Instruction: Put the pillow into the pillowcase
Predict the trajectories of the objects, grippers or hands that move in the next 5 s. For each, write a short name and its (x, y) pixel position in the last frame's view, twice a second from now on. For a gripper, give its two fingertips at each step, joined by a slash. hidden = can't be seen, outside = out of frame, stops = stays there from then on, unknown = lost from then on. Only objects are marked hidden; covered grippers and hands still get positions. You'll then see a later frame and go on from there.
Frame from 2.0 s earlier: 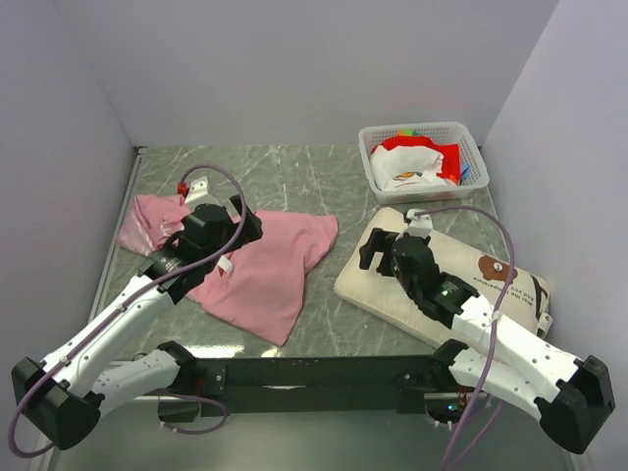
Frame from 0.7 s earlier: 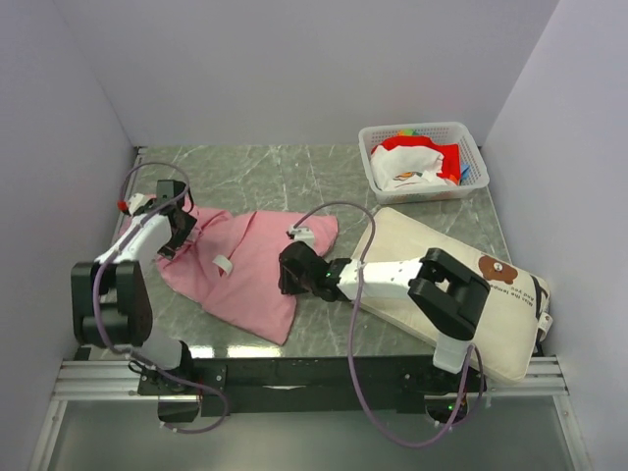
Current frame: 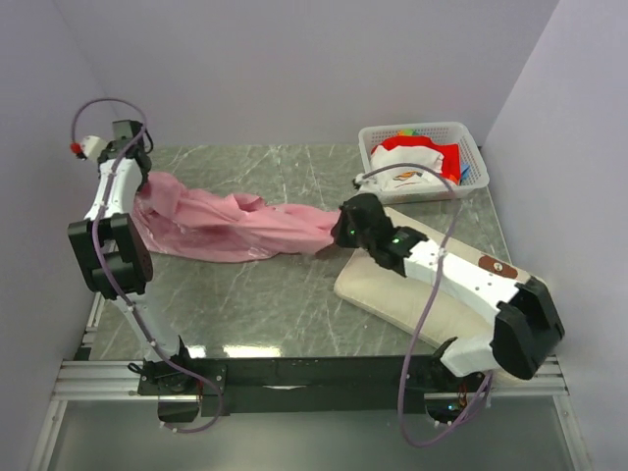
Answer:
pink pillowcase: (226, 224) (227, 179) (238, 163) (248, 217) (242, 220) (242, 220) (242, 222) (240, 231) (238, 241) stops
cream pillow with bear print: (446, 291) (446, 291) (446, 291) (446, 291) (446, 291) (445, 291) (443, 289) (435, 284) (427, 278) (416, 279) (417, 287)
robot's left gripper: (132, 188)/(132, 188) (105, 95)/(105, 95) (95, 139)/(95, 139) (136, 242)/(149, 216) (254, 214)/(283, 208) (301, 274)/(308, 275) (300, 285)/(300, 285) (302, 297)/(302, 297) (287, 319)/(310, 322) (269, 243)/(292, 241) (277, 248)/(302, 252)
robot's right gripper: (333, 231)/(333, 231) (353, 141)/(353, 141) (353, 190)/(353, 190) (336, 257)/(359, 259) (376, 222)/(408, 230) (383, 240)/(395, 242) (396, 235)/(396, 235) (400, 228)/(400, 228) (386, 222)/(386, 222) (354, 242)/(354, 242) (353, 260)/(353, 260)

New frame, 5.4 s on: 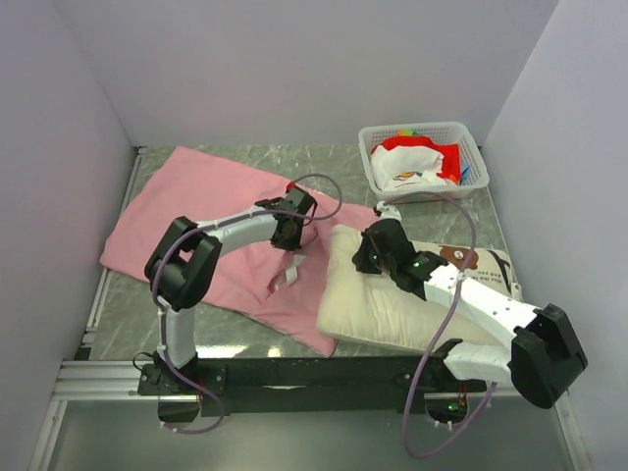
pink pillowcase: (237, 244) (236, 243) (235, 241) (231, 237) (225, 234) stops
cream pillow with bear print: (418, 292) (399, 291) (380, 288) (368, 279) (360, 267) (361, 267) stops
robot's left gripper: (288, 248)/(288, 248) (280, 231)/(280, 231) (277, 222)/(277, 222) (278, 225)/(278, 225) (274, 247)/(274, 247) (267, 247)/(267, 247) (259, 259)/(259, 259) (258, 263)/(258, 263) (272, 259)/(272, 259) (277, 254)/(277, 254) (273, 249)/(277, 248)
robot's right gripper: (355, 258)/(355, 258) (347, 240)/(347, 240) (317, 256)/(317, 256) (307, 242)/(307, 242) (307, 220)/(307, 220) (310, 224)/(310, 224) (309, 221)/(309, 221) (307, 218)/(307, 218) (309, 217)/(312, 219) (306, 226)/(329, 230) (289, 266)/(315, 260)

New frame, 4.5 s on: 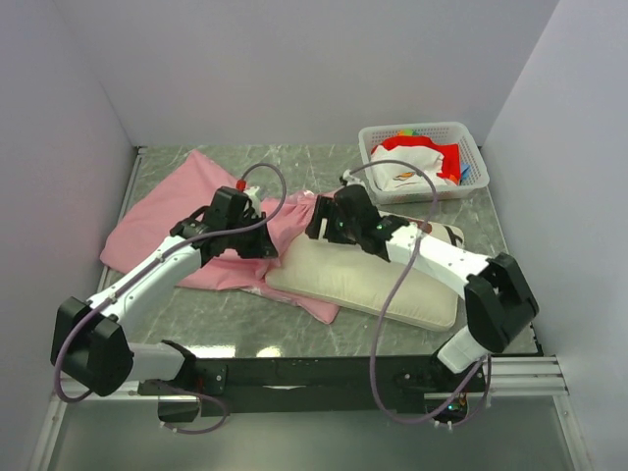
pink pillowcase: (220, 235) (221, 234) (222, 233) (222, 233) (222, 232) (225, 225) (226, 234) (226, 234) (226, 234) (229, 238) (231, 243)
robot's left gripper: (277, 254)/(277, 254) (272, 248)/(277, 248) (233, 263)/(256, 256) (244, 277)/(264, 273) (254, 259)/(254, 259) (266, 267)/(266, 267) (269, 275)/(286, 276) (283, 209)/(305, 210) (287, 238)/(287, 238) (310, 233)/(310, 233) (306, 225)/(321, 226)
robot's right gripper: (307, 230)/(331, 234) (290, 266)/(313, 261) (299, 262)/(299, 262) (297, 260)/(297, 260) (297, 257)/(297, 257) (296, 233)/(296, 233) (292, 257)/(301, 256) (331, 221)/(357, 225) (332, 244)/(339, 244) (311, 235)/(311, 235) (325, 246)/(325, 246)

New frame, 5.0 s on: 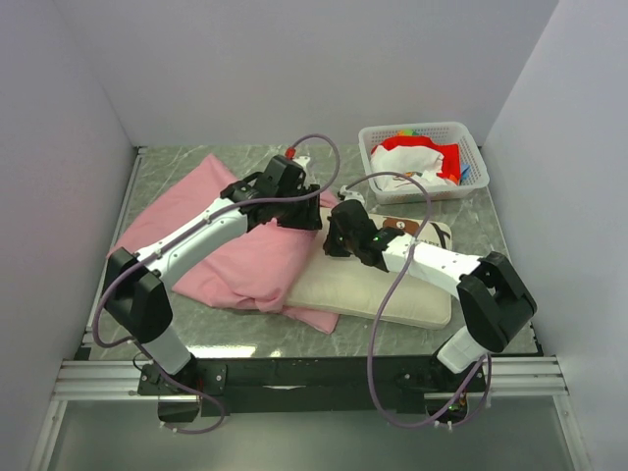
pink pillowcase: (231, 243) (231, 243) (231, 243) (231, 243) (223, 236) (220, 231) (220, 231) (220, 231) (216, 235) stops
cream pillow with bear print: (361, 266) (361, 266) (361, 266) (361, 266) (355, 263) (353, 265) (353, 265) (353, 265) (350, 262) stops
robot's left gripper: (303, 224)/(321, 226) (240, 249)/(264, 242) (260, 296)/(286, 294) (279, 289)/(284, 289) (274, 261)/(287, 260) (245, 264)/(271, 257) (250, 310)/(274, 303) (277, 295)/(277, 295) (304, 317)/(304, 317) (298, 321)/(314, 325) (278, 291)/(291, 289)
robot's right gripper: (325, 246)/(325, 246) (326, 245)/(326, 245) (324, 239)/(348, 239) (320, 291)/(348, 280) (308, 271)/(308, 271) (306, 267)/(306, 267) (305, 266)/(305, 266) (305, 265)/(305, 265) (304, 271)/(304, 271) (302, 263)/(322, 260) (382, 265)/(412, 276)

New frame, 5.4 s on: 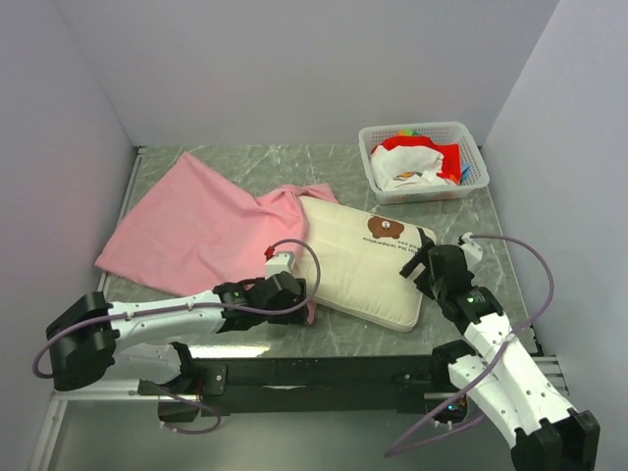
pink pillowcase: (212, 236) (210, 236) (196, 282) (192, 301) (183, 301) (180, 300) (177, 301) (175, 302) (176, 302) (177, 302) (193, 290)
cream pillow with bear print: (348, 260) (343, 258) (329, 279) (328, 290) (327, 293) (326, 292) (316, 297) (308, 304) (310, 305) (311, 304) (315, 293)
robot's left gripper: (282, 310)/(307, 312) (304, 314)/(304, 314) (322, 346)/(322, 346) (314, 301)/(336, 310) (251, 244)/(273, 245) (242, 242)/(260, 244) (291, 225)/(291, 225) (286, 210)/(300, 209) (220, 258)/(245, 245) (251, 254)/(251, 254) (305, 228)/(305, 228)
robot's right gripper: (405, 267)/(431, 286) (395, 266)/(407, 275) (383, 269)/(383, 269) (384, 280)/(384, 280) (381, 266)/(409, 279) (370, 260)/(398, 270) (372, 264)/(372, 264) (364, 272)/(364, 272) (366, 275)/(366, 275) (368, 275)/(368, 275) (366, 263)/(366, 263)

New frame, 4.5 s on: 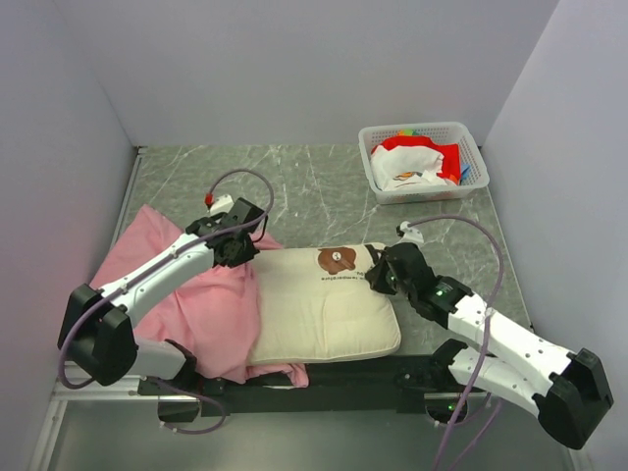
pink pillowcase: (176, 302) (191, 292) (220, 255) (211, 239) (208, 237) (207, 235) (204, 238) (201, 246) (202, 253) (202, 259) (202, 263)
cream pillow with bear print: (311, 305) (314, 293) (328, 280) (321, 278) (320, 278) (319, 278) (313, 277) (310, 275) (316, 274) (322, 274) (325, 274)
robot's left gripper: (245, 257)/(245, 257) (301, 230)/(301, 230) (341, 211)/(341, 211) (266, 221)/(297, 212) (239, 301)/(260, 290) (259, 328)/(280, 319) (285, 323)/(285, 323) (314, 351)/(314, 351) (296, 299)/(320, 301) (237, 308)/(260, 303) (256, 301)/(268, 300)
robot's right gripper: (368, 275)/(368, 275) (364, 263)/(364, 263) (395, 269)/(395, 269) (370, 268)/(394, 280) (367, 285)/(389, 297) (358, 294)/(377, 305) (363, 292)/(363, 292) (356, 284)/(358, 284) (377, 283)/(378, 284) stops

